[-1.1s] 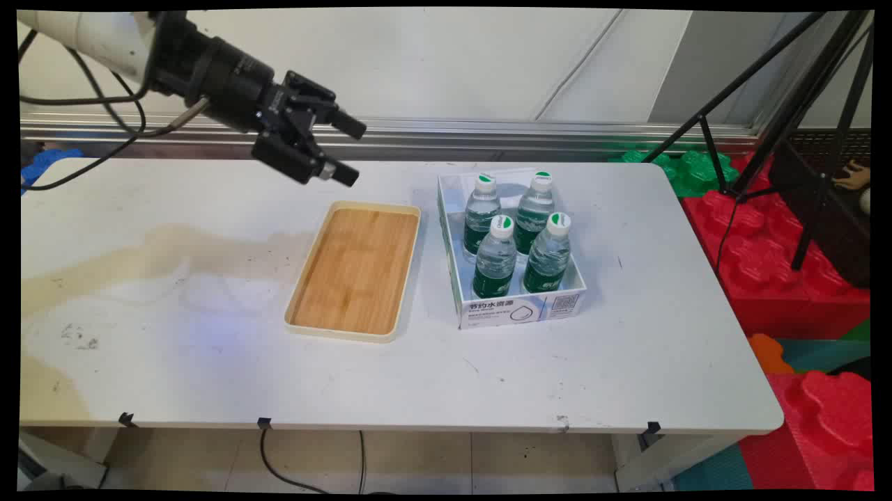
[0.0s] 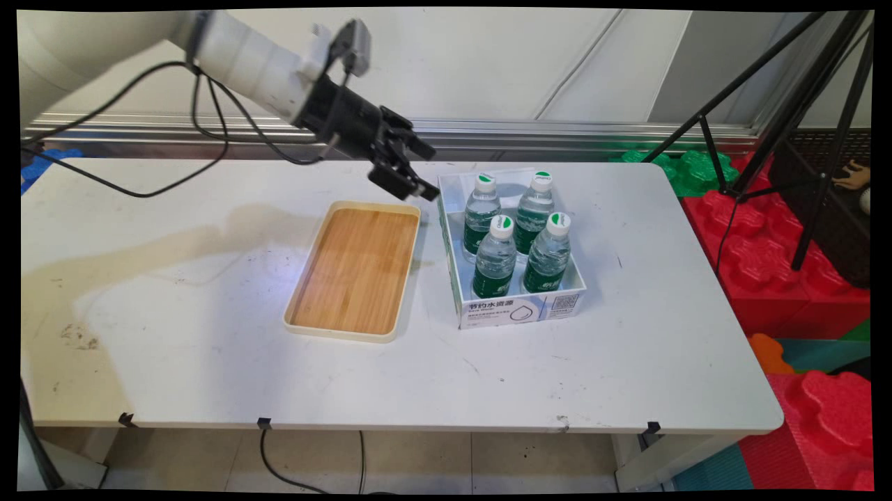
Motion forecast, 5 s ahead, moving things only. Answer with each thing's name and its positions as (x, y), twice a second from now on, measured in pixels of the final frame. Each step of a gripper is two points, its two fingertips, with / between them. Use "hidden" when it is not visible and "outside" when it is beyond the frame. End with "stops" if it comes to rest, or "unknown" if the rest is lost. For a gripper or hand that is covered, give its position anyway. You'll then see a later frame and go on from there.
water bottle with green label: (481, 218) (481, 218) (481, 218) (483, 212) (485, 205) (482, 195) (461, 175) (439, 154) (401, 140) (370, 142) (357, 154)
black robot gripper: (436, 195)/(433, 153) (463, 218)/(458, 179) (482, 231)/(475, 192) (489, 225)/(482, 189) (496, 218)/(488, 186) (497, 209)/(489, 180) (475, 189)/(468, 159) (453, 170)/(447, 138) (413, 155)/(410, 124) (381, 155)/(379, 125) (369, 166)/(367, 136)

